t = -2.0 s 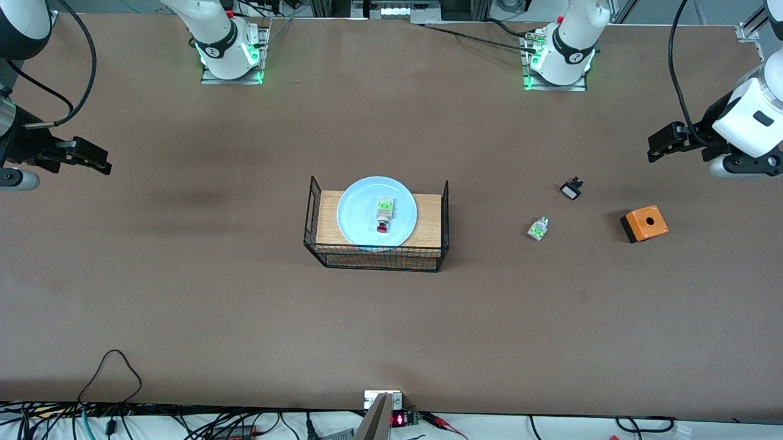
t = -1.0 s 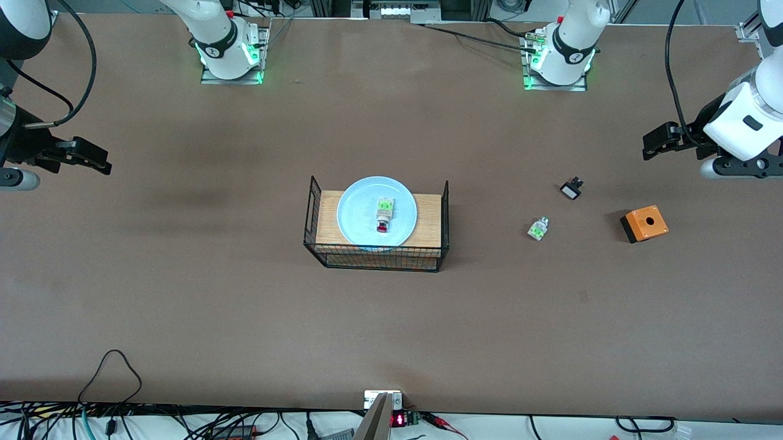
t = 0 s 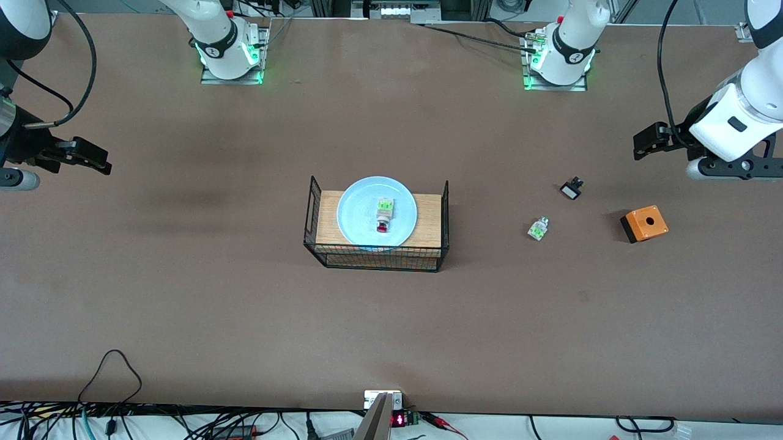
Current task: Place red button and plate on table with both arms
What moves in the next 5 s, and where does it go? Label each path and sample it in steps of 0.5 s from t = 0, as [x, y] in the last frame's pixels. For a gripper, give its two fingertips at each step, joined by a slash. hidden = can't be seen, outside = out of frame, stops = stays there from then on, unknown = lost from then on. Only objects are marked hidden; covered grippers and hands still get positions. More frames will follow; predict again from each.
red button with green and white body: [384, 215] [384, 215] [384, 215] [384, 215] [384, 215] [386, 215] [401, 212] [417, 210] [462, 209] [574, 234] [592, 248]
robot's left gripper: [636, 156]/[685, 157] [611, 155]/[660, 153] [546, 146]/[593, 150] [430, 167]/[474, 171] [376, 195]/[415, 201] [363, 201]/[400, 207] [366, 209]/[393, 214] [376, 213]/[393, 215] [445, 201]/[465, 200] [566, 226]/[585, 229] [592, 247]/[607, 252]
robot's right gripper: [61, 169]/[108, 171] [61, 169]/[108, 171] [61, 169]/[108, 171] [61, 169]/[108, 170] [61, 169]/[108, 170] [62, 167]/[109, 169] [62, 167]/[109, 169] [64, 168]/[110, 169] [104, 163]/[145, 169] [229, 135]/[266, 151] [310, 146]/[337, 172]

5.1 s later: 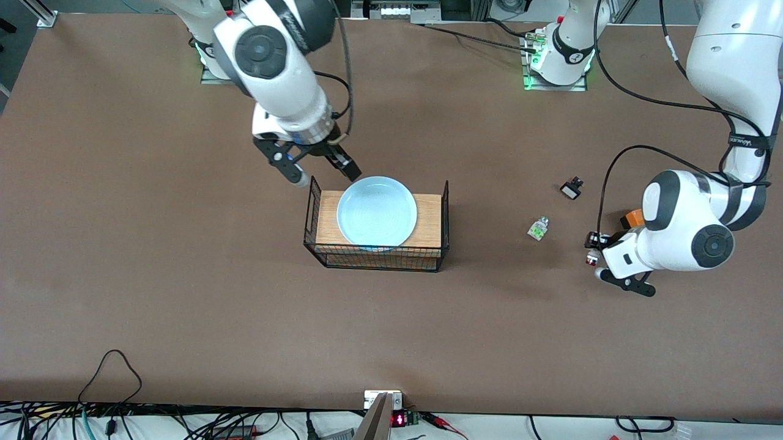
red button with green and white body: [595, 252] [586, 252] [580, 245] stops
light blue plate: [377, 213] [377, 213] [377, 213] [378, 213] [382, 214] [384, 215] [387, 216] [373, 197] [312, 188] [235, 186] [189, 188]
robot's left gripper: [587, 245]/[601, 250] [578, 248]/[591, 253] [571, 243]/[584, 248] [568, 241]/[592, 250] [580, 229]/[613, 242] [597, 204]/[636, 220] [620, 189]/[663, 205] [638, 182]/[688, 186] [635, 173]/[682, 176] [632, 168]/[680, 172] [627, 167]/[674, 171]
robot's right gripper: [324, 150]/[351, 176] [342, 177]/[366, 202] [343, 187]/[365, 213] [349, 185]/[369, 208] [352, 189]/[366, 206] [360, 196]/[362, 198] [360, 195]/[361, 196] [342, 171]/[343, 172] [278, 152]/[279, 153] [157, 174]/[158, 175] [150, 189]/[152, 189]

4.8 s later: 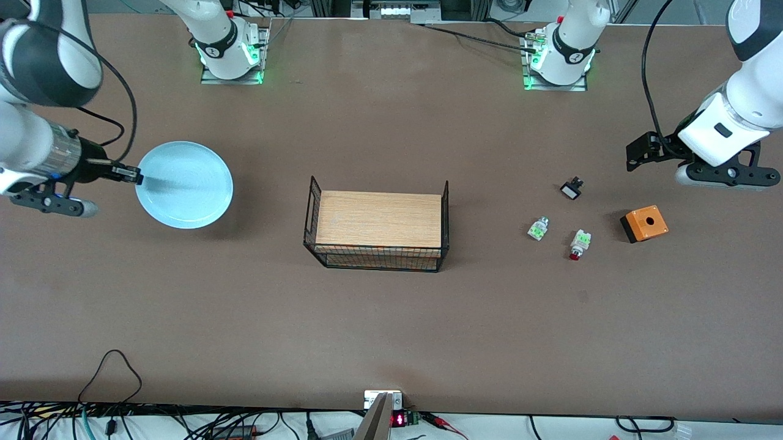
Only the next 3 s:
light blue plate: [185, 185] [197, 194] [209, 203] [218, 209] stops
robot's right gripper: [139, 180]/[140, 180] [170, 201]/[171, 201] [177, 208]/[178, 208] [170, 208]/[183, 208] [156, 200]/[191, 204] [148, 192]/[188, 197] [69, 177]/[113, 187]

